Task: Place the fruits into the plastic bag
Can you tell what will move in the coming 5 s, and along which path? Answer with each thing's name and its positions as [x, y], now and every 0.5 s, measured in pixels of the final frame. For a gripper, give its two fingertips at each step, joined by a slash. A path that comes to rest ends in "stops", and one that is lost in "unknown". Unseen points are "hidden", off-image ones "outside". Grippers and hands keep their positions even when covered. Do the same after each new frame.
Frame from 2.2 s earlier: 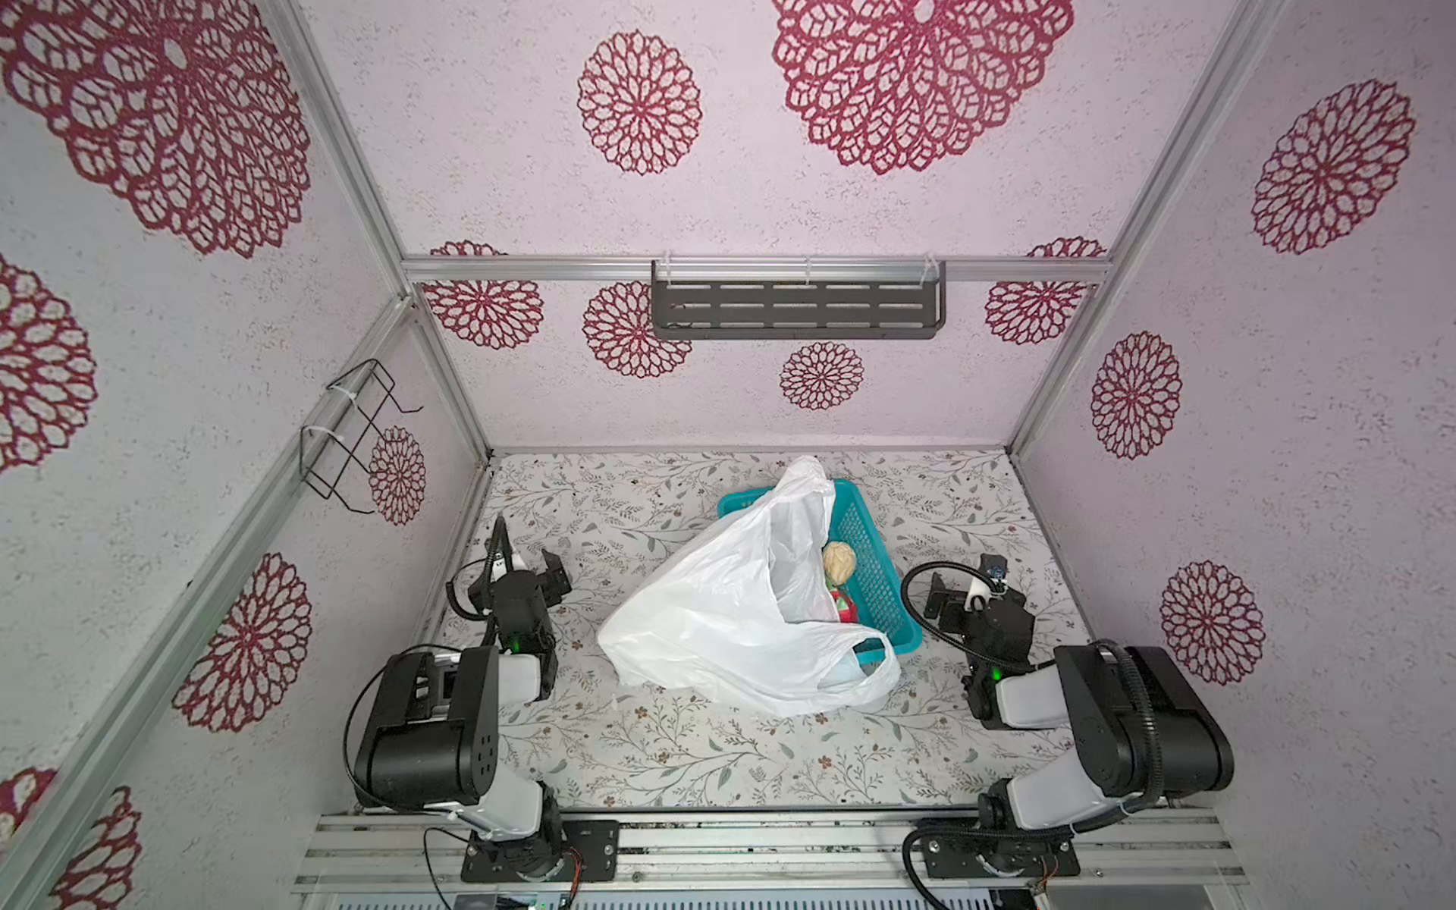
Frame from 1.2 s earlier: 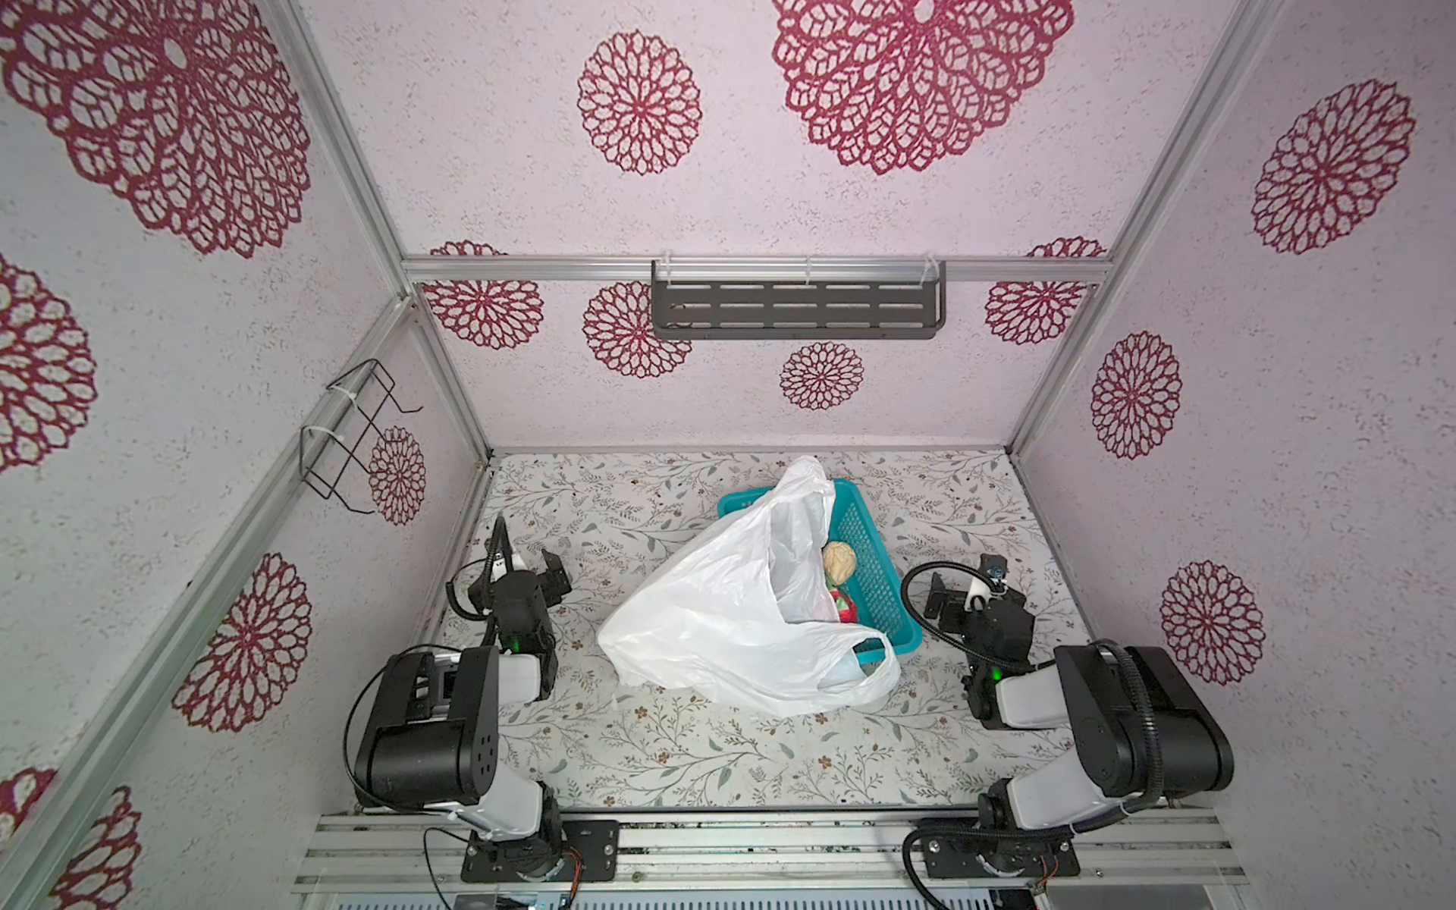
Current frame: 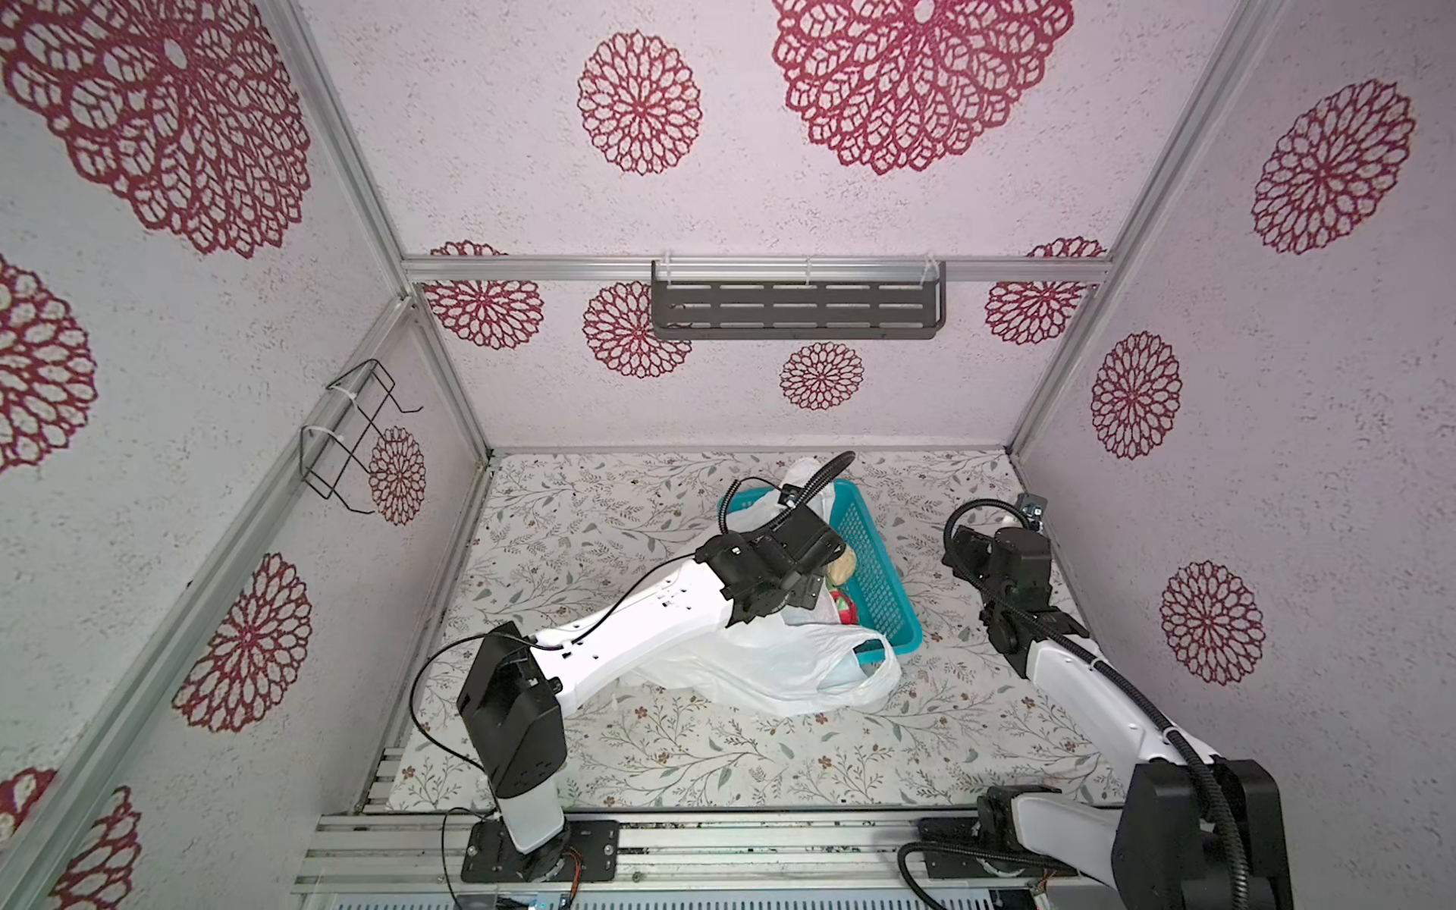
white plastic bag: [742, 610] [736, 604] [715, 598] [687, 596] stops
robot's left gripper: [739, 551]/[800, 569] [725, 567]/[727, 568] [678, 537]/[680, 537] [639, 537]/[639, 536] stops
robot's right gripper: [959, 530]/[1012, 549] [911, 548]/[963, 558] [827, 563]/[872, 562] [804, 591]/[852, 589] [800, 610]/[852, 597] [805, 606]/[854, 594] [812, 568]/[832, 562] [796, 601]/[845, 583] [811, 621]/[863, 605] [810, 617]/[864, 604] [810, 607]/[860, 600]

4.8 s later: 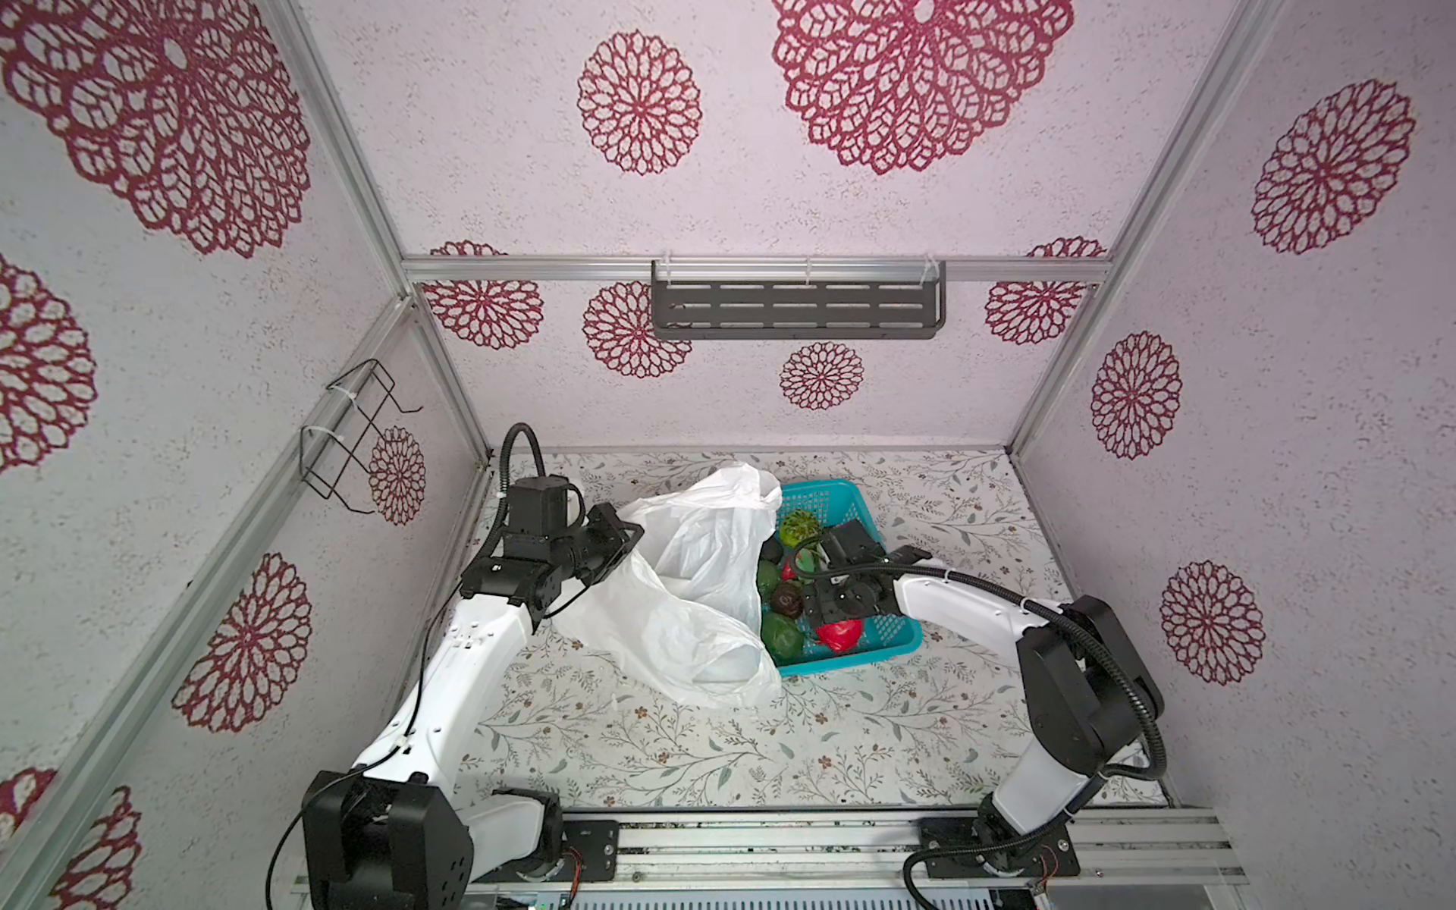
red dragon fruit: [837, 621] [842, 619] [835, 612] [837, 616] [837, 621] [835, 618] [830, 609] [816, 594] [762, 582] [720, 568] hidden
robot's left gripper: [642, 531]/[643, 531] [644, 533]/[644, 532] [644, 535]/[644, 534] [646, 537]/[647, 536] [647, 538]/[648, 537] [647, 539]/[648, 538] [647, 540]/[648, 539] [649, 540]/[649, 539] [655, 541]/[656, 541] [674, 540]/[674, 539] [674, 537]/[674, 536]
robot's right gripper: [809, 612]/[860, 603] [817, 605]/[864, 604] [837, 566]/[841, 566] [819, 589]/[870, 586] [810, 609]/[862, 601] [812, 609]/[850, 603] [808, 603]/[843, 602] [797, 590]/[825, 587] [741, 599]/[759, 590] [701, 544]/[726, 543] [684, 572]/[719, 560]

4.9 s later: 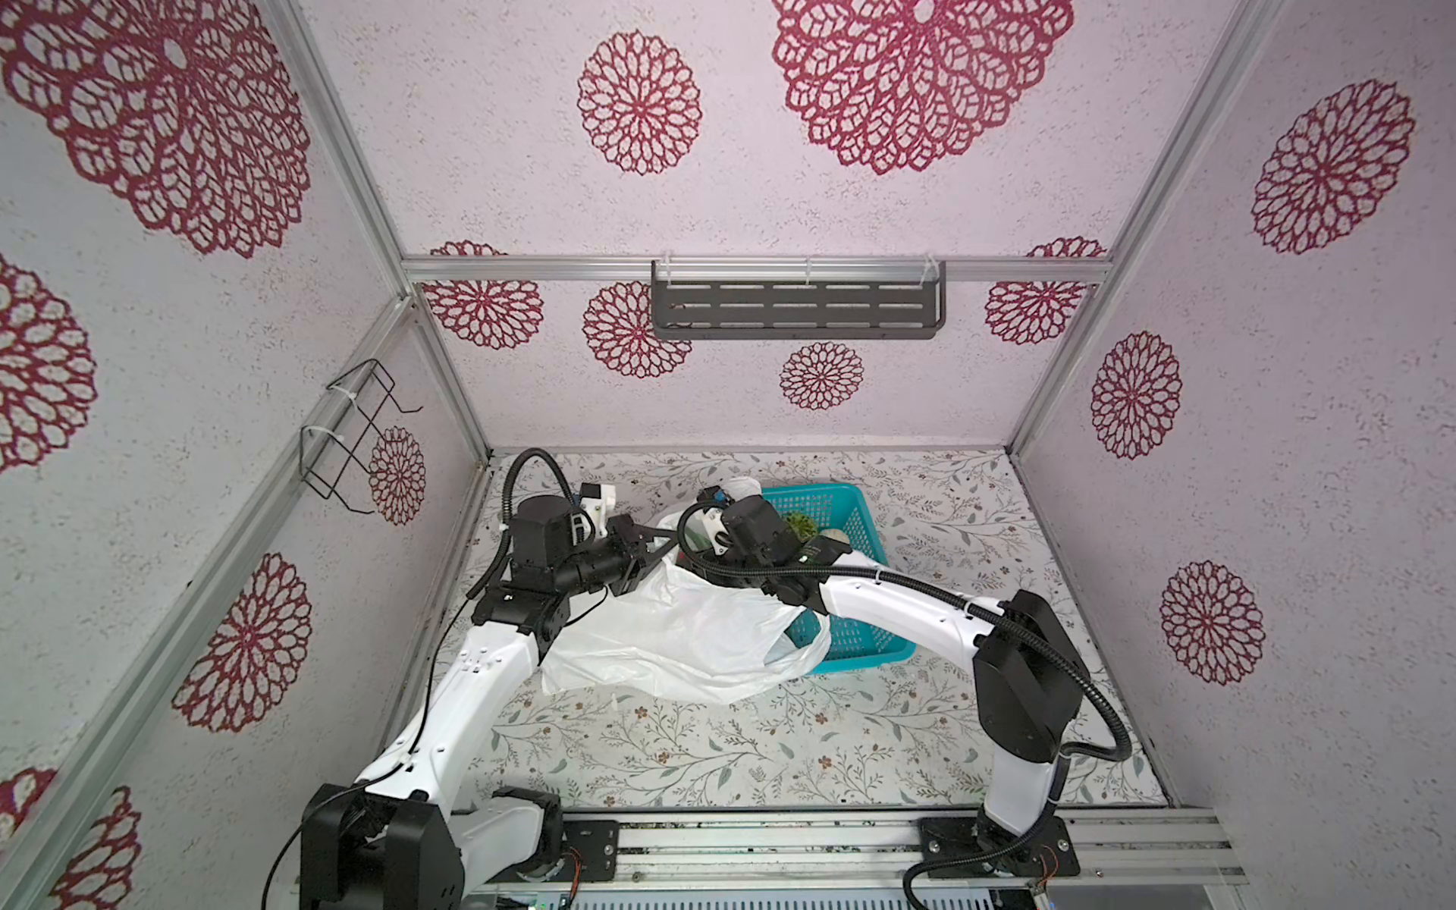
teal plastic basket: [824, 580] [860, 562] stops
red dragon fruit: hidden hidden [710, 585] [692, 603] stops
green avocado: hidden [837, 628] [835, 626] [835, 626] [835, 626] [835, 626] [835, 626] [835, 626] [835, 623] [812, 586] [730, 594]
beige pear: [833, 544] [867, 532] [867, 532] [867, 532] [867, 532] [867, 532] [867, 532] [867, 532] [867, 532] hidden [867, 532]
bumpy green custard apple: [798, 530] [830, 521] [830, 521] [830, 521] [830, 521] hidden [830, 521] [830, 521] [830, 521] [830, 521] hidden
robot's left gripper: [677, 537]/[678, 536] [656, 535]/[656, 534] [661, 566]/[661, 565] stops
robot's right gripper: [676, 572]/[710, 560] [731, 556]/[769, 543] [687, 575]/[719, 558] [675, 609]/[705, 594] [676, 613]/[710, 595] [708, 568]/[751, 544] [832, 544]/[883, 543] [823, 615]/[859, 617] [823, 620]/[845, 621] [825, 560]/[847, 559] [717, 609]/[735, 600]

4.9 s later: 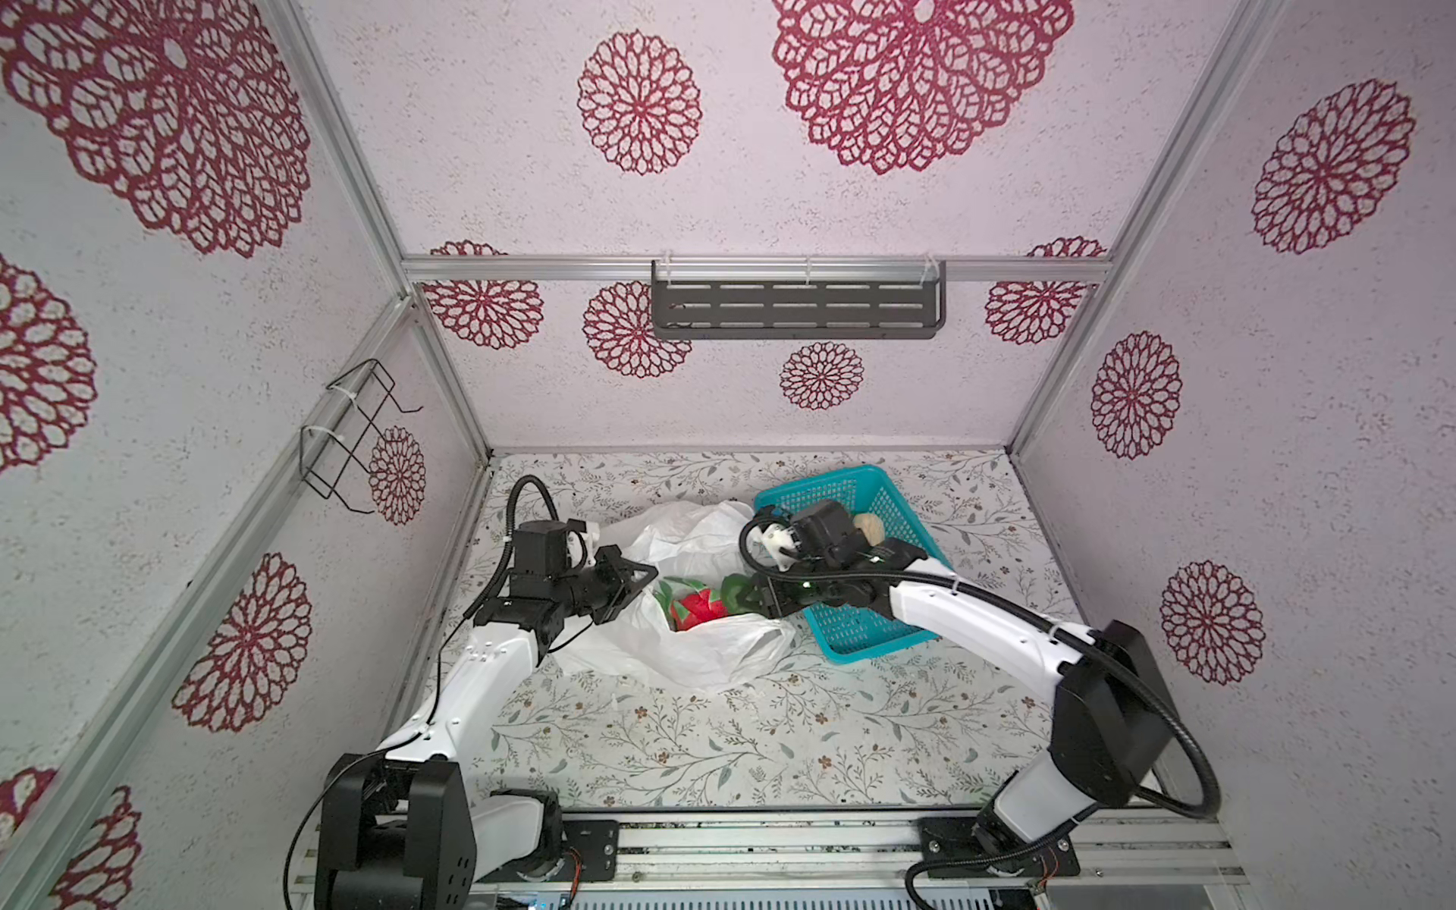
red dragon fruit: [694, 605] hidden hidden [653, 596] stops
green avocado: [742, 594] [681, 594] hidden hidden hidden hidden hidden hidden hidden hidden hidden
dark purple round fruit: hidden hidden hidden [833, 589] [833, 589] [833, 589] [788, 585] [744, 582] [683, 573] [720, 600] [724, 607]
robot's right gripper: [740, 600]/[759, 593] [651, 595]/[667, 586] [658, 612]/[690, 594] [726, 568]/[760, 553] [820, 559]/[864, 565] [818, 593]/[855, 599] [825, 583]/[848, 586] [776, 553]/[797, 549] [657, 583]/[677, 575] [658, 575]/[692, 563] [744, 564]/[780, 555]

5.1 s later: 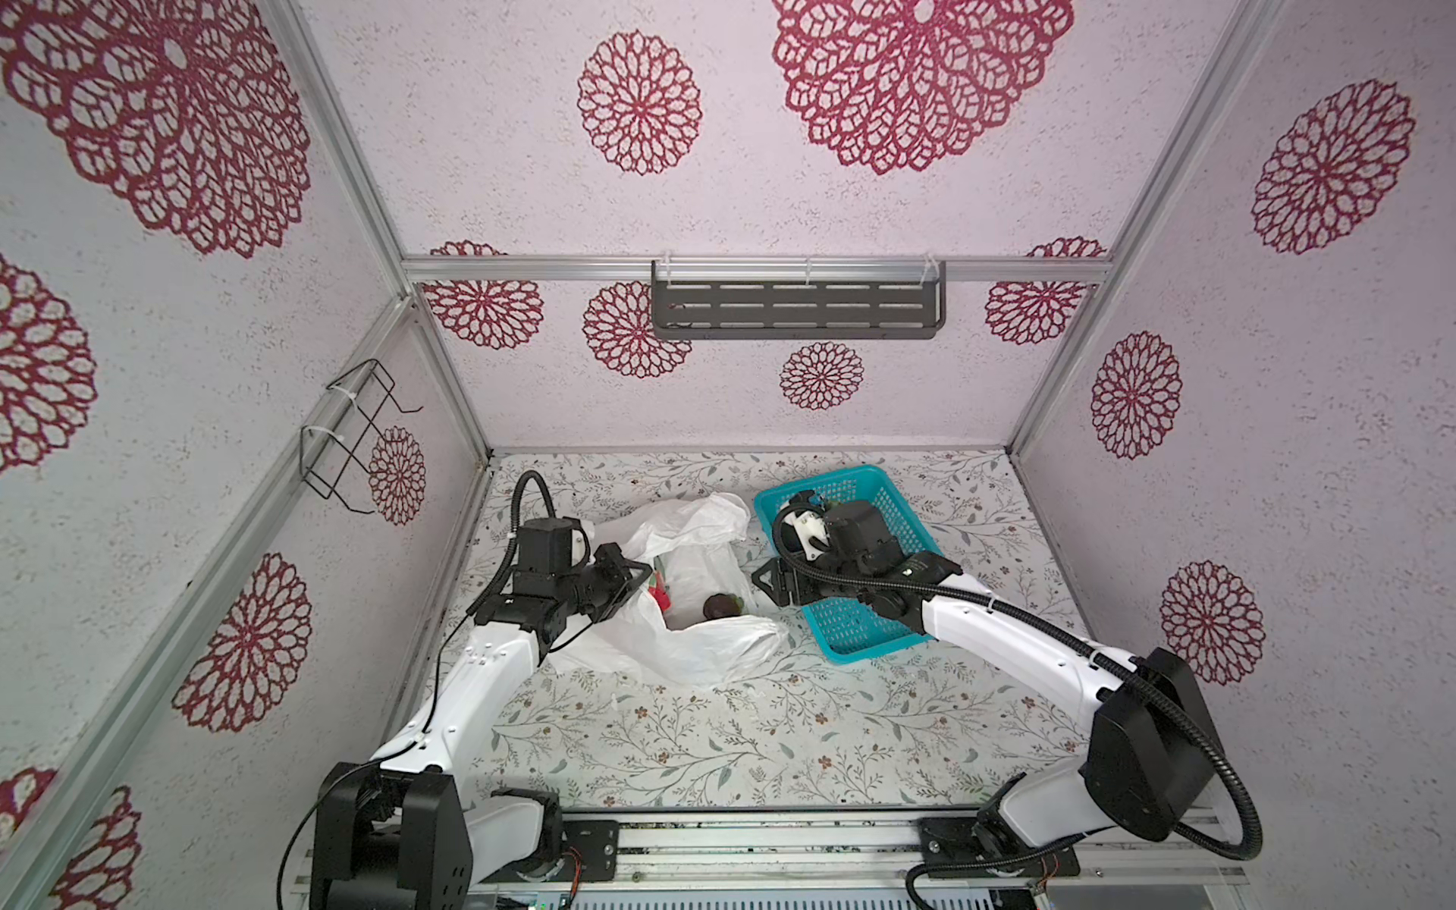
small green fruit: hidden [808, 569] [808, 566] [766, 560] [676, 621] [682, 628] stops
red strawberry: hidden hidden hidden hidden [846, 555] [846, 555] [845, 558] [843, 562] [842, 564] [842, 566] [722, 595]
robot's right gripper: [755, 578]/[791, 569] [802, 558]/[837, 561] [792, 566]/[817, 568] [767, 538]/[790, 535] [656, 633]/[673, 619] [633, 647]/[656, 622] [670, 618]/[694, 594] [812, 513]/[852, 518] [827, 557]/[863, 562] [831, 563]/[854, 566] [709, 607]/[725, 599]

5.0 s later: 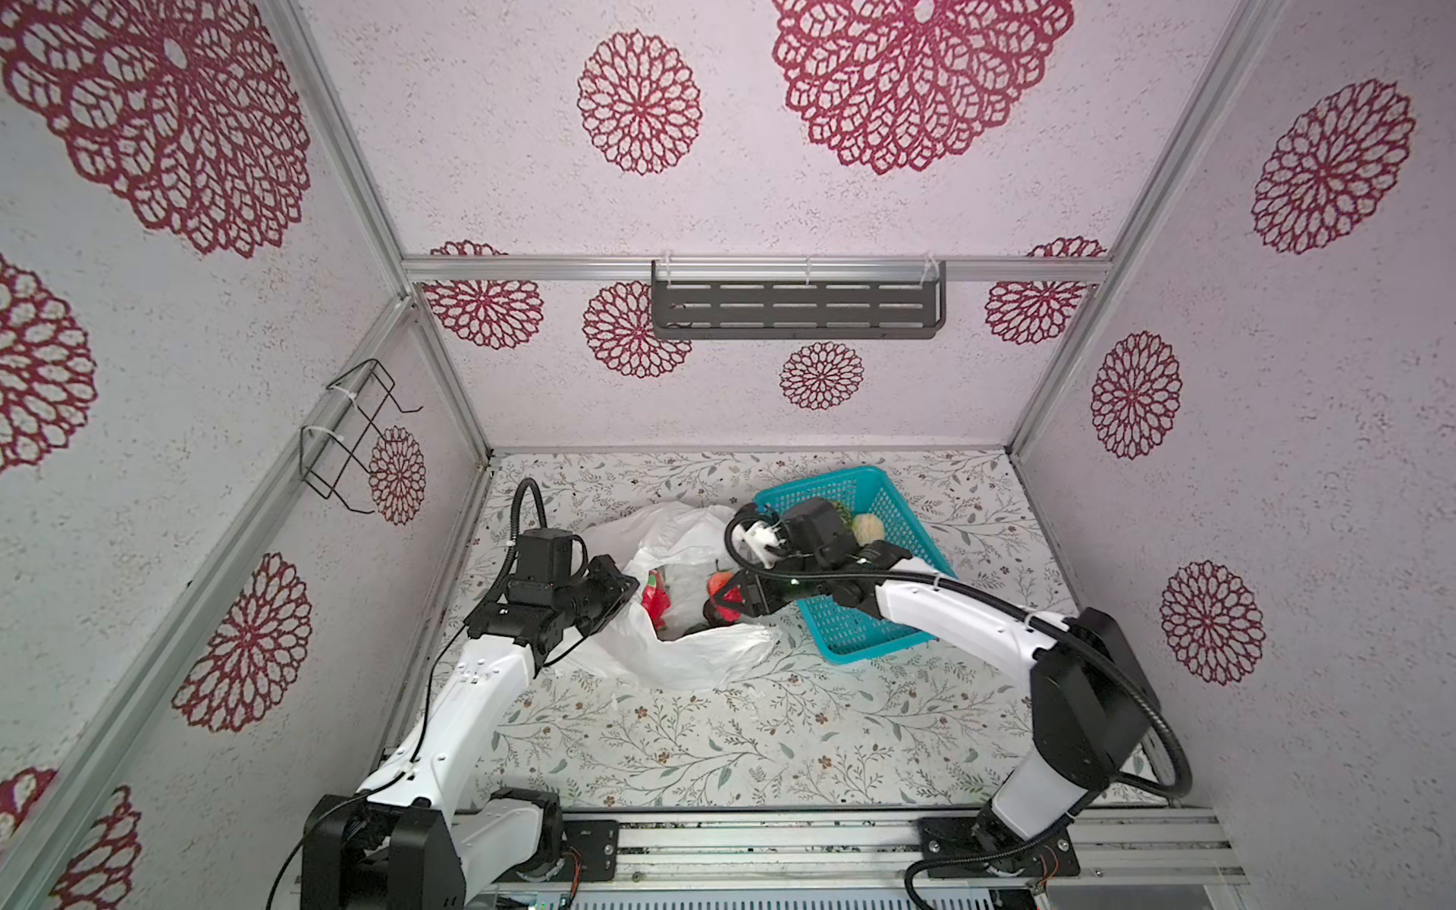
beige pear: [867, 532] [867, 532] [867, 532] [867, 536] [872, 541] [874, 540] [872, 537] [804, 524] [705, 566] [681, 569] [684, 568]
robot's right gripper: [717, 599]/[733, 591] [652, 571]/[679, 561] [671, 578]/[705, 567] [781, 510]/[821, 512] [858, 518]/[896, 539] [863, 517]/[889, 547] [866, 519]/[881, 541] [811, 510]/[831, 522] [693, 581]/[710, 581] [661, 536]/[690, 542] [728, 521]/[757, 529]

